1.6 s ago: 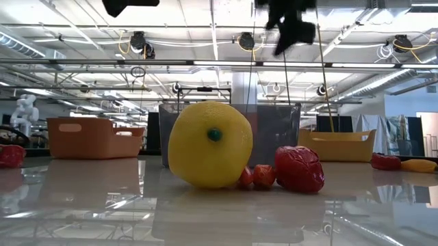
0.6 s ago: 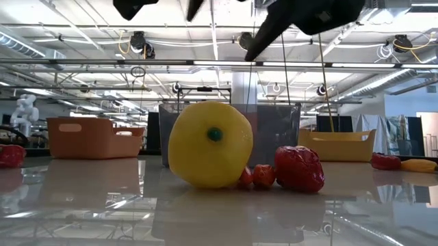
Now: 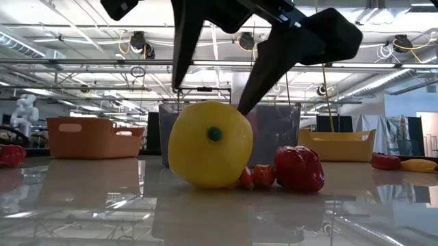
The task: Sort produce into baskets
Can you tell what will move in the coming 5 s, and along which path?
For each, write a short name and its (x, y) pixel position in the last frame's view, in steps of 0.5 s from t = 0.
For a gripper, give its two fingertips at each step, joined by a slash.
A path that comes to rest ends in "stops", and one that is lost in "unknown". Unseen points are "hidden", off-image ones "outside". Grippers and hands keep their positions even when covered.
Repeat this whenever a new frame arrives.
yellow lemon: (210, 145) (210, 145) (210, 145) (210, 146) (210, 146) (208, 139) (238, 65) (296, 12) (293, 70) (306, 96) (319, 122)
wrinkled red bell pepper: (299, 169) (299, 169) (303, 169) (313, 170) (323, 170) (335, 169) stops
pointed red-orange mini pepper: (264, 176) (264, 176) (263, 177) (263, 179) (263, 180) (255, 178) stops
small red-orange mini pepper: (244, 177) (244, 177) (244, 177) (243, 178) (243, 179) (257, 172) (268, 167) (258, 167) stops
robot's left gripper: outside outside outside outside outside outside outside (166, 14)/outside (155, 37)/(141, 15) (156, 48)/(161, 30) (156, 54)/(167, 40)
robot's right gripper: (185, 87)/(242, 111) (183, 87)/(240, 111) (177, 92)/(251, 119) (174, 95)/(263, 129) (160, 123)/(258, 156) (180, 138)/(245, 159) (208, 36)/(251, 61) (286, 16)/(307, 23) (292, 75)/(305, 74) (324, 126)/(332, 122) (324, 129)/(332, 125)

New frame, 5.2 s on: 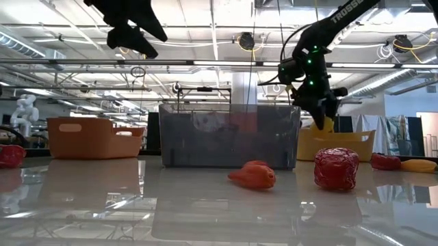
plump orange mini pepper: hidden hidden hidden hidden hidden hidden hidden hidden hidden (4, 103) (88, 78)
robot's left gripper: (157, 54)/(166, 39) (153, 58)/(160, 43) (151, 60)/(158, 43) (102, 77)/(89, 54) (48, 106)/(28, 83) outside outside outside outside outside (106, 71)/(109, 68)
robot's right gripper: (322, 129)/(330, 126) (327, 129)/(338, 124) (302, 94)/(315, 96) (279, 46)/(289, 58) (275, 36)/(284, 49) (269, 30)/(276, 43) (266, 27)/(272, 40) (266, 27)/(272, 40) (266, 27)/(272, 40) (266, 27)/(272, 40) (261, 23)/(268, 37)

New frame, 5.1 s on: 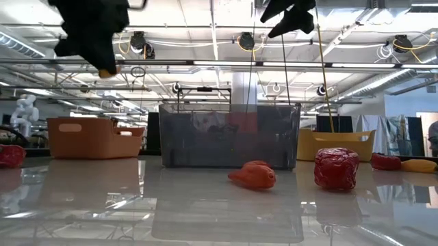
robot's left gripper: (111, 76)/(114, 74) (112, 102)/(115, 102) (117, 114)/(121, 114) (120, 114)/(125, 114) (179, 90)/(186, 82) (221, 111)/(229, 106) (231, 146)/(244, 141) (236, 149)/(250, 148) (232, 151)/(245, 151) (230, 157)/(244, 157) (232, 158)/(238, 158)
robot's right gripper: (261, 22)/(268, 37) (260, 19)/(269, 36) (265, 14)/(276, 34) (270, 6)/(283, 28) (283, 15)/(297, 35) (284, 16)/(298, 35) (287, 18)/(301, 37) stops

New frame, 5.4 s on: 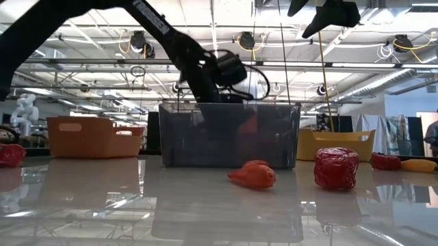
robot's left gripper: (233, 151)/(234, 151) (186, 96)/(186, 96) (101, 90)/(102, 90) (95, 119)/(96, 119) (95, 116)/(102, 115) (139, 86)/(141, 82) (146, 81)/(146, 77) (146, 81)/(146, 76) (145, 81)/(146, 76) (146, 81)/(146, 76) (139, 73)/(140, 68)
robot's right gripper: (289, 19)/(303, 38) (287, 15)/(299, 35) (281, 12)/(294, 32) outside/(292, 24) (365, 28)/(377, 46) outside outside outside outside outside (425, 101)/(425, 101)

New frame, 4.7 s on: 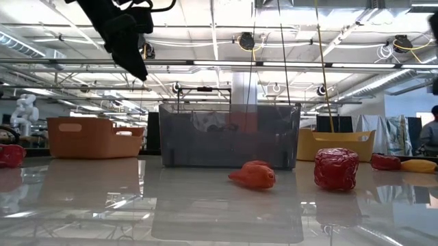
slender orange mini pepper: hidden hidden (206, 55) (156, 77) (105, 99) hidden hidden hidden hidden hidden hidden
robot's left gripper: (145, 79)/(146, 75) (134, 72)/(135, 65) (111, 76)/(111, 73) (93, 79)/(96, 79) (80, 81)/(83, 82) (80, 82)/(83, 82) (99, 78)/(102, 74) (129, 66)/(128, 58) (170, 26)/(156, 11) outside (265, 39)/(233, 5)
robot's right gripper: outside (318, 68)/(318, 68) (191, 62)/(191, 62) (125, 93)/(125, 93) (108, 105)/(109, 106) (115, 101)/(121, 109) (195, 96)/(198, 102) (249, 62)/(249, 71) (337, 50)/(336, 67) outside outside

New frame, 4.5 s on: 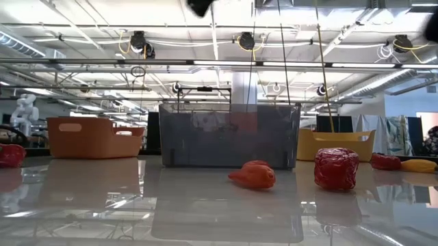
pointed red-orange mini pepper: (253, 177) (253, 177) (253, 178) (253, 178) (253, 179) (246, 172) (204, 136) (163, 100) (116, 85) hidden hidden
robot's left gripper: outside (265, 39)/(233, 5) (258, 161)/(216, 173) (239, 175)/(192, 186) (228, 179)/(201, 185) (220, 181)/(213, 183) (196, 111)/(196, 111) (157, 32)/(157, 32) (106, 85)/(106, 85) (92, 113)/(93, 114) (96, 111)/(99, 112)
robot's right gripper: outside outside outside outside outside outside outside outside (354, 53)/(354, 62) (327, 55)/(330, 65) (331, 48)/(333, 60)

